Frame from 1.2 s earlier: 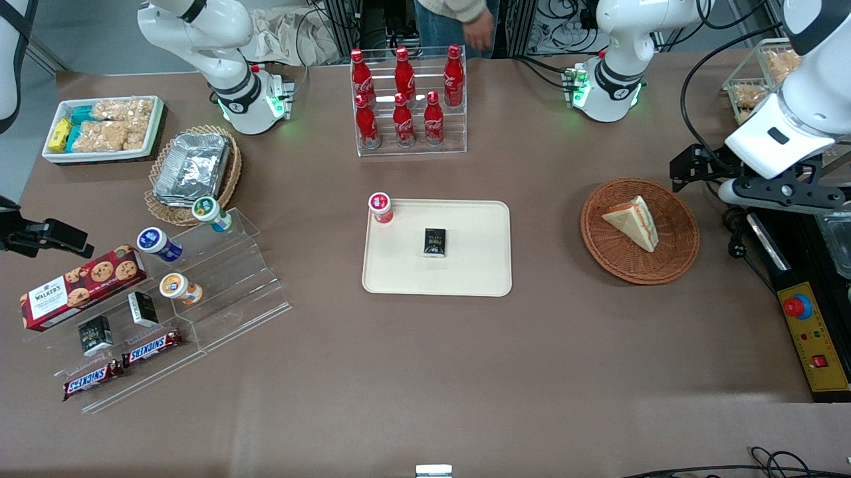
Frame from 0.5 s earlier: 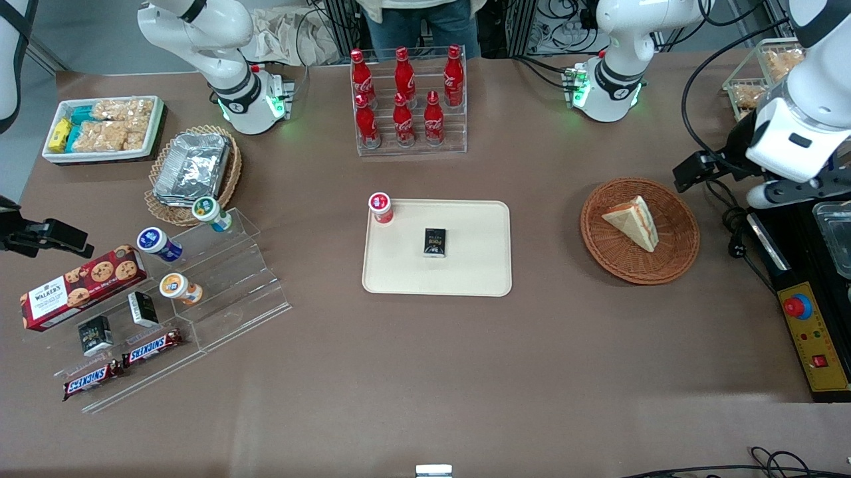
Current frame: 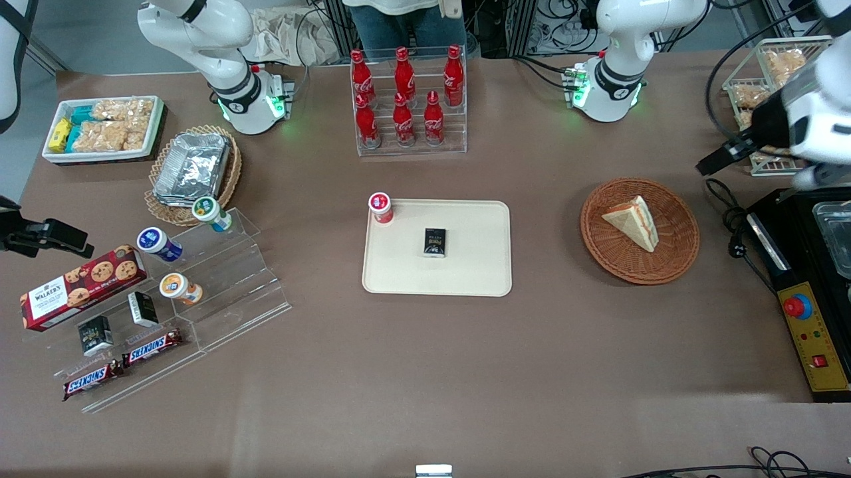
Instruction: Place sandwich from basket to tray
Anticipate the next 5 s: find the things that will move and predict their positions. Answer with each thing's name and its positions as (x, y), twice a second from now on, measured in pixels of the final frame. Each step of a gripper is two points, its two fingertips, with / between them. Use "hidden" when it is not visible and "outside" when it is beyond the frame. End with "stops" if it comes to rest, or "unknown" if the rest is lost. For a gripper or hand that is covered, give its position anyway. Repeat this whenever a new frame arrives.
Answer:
gripper: (703, 171)/(742, 145) (693, 159)/(724, 134) (661, 189)/(690, 166) (635, 215)/(660, 193) (629, 229)/(652, 207) (622, 236)/(644, 214) (623, 237)/(645, 215) (635, 223)/(659, 200) (630, 221)/(653, 198) (620, 229)/(643, 207) (625, 233)/(647, 211)

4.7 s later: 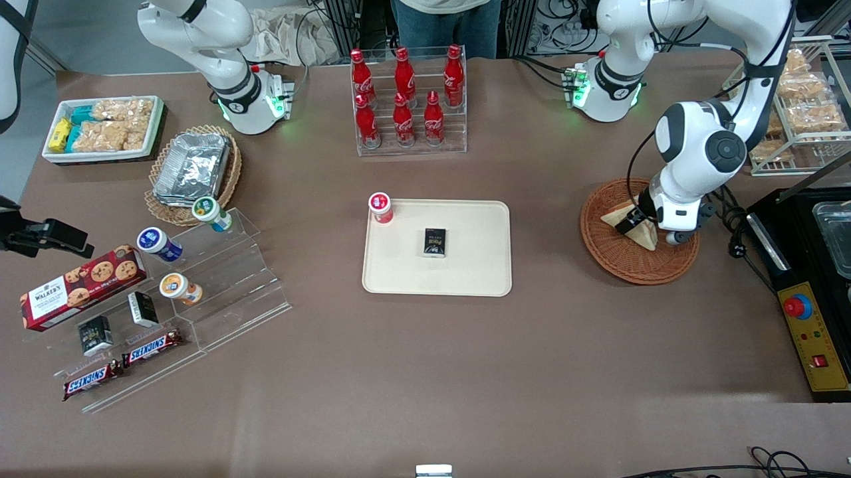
triangular sandwich: (633, 222) (633, 222) (633, 222) (633, 222) (633, 222) (633, 222) (636, 223) (628, 213) (588, 207) (512, 220) (499, 237)
gripper: (620, 229)/(643, 208) (634, 223)/(659, 201) (648, 193)/(676, 170) (639, 210)/(664, 188) (631, 224)/(654, 203) (624, 224)/(646, 203) (628, 222)/(638, 213) (646, 205)/(656, 199) (580, 192)/(588, 189) (501, 205)/(508, 205) (497, 217)/(504, 217)

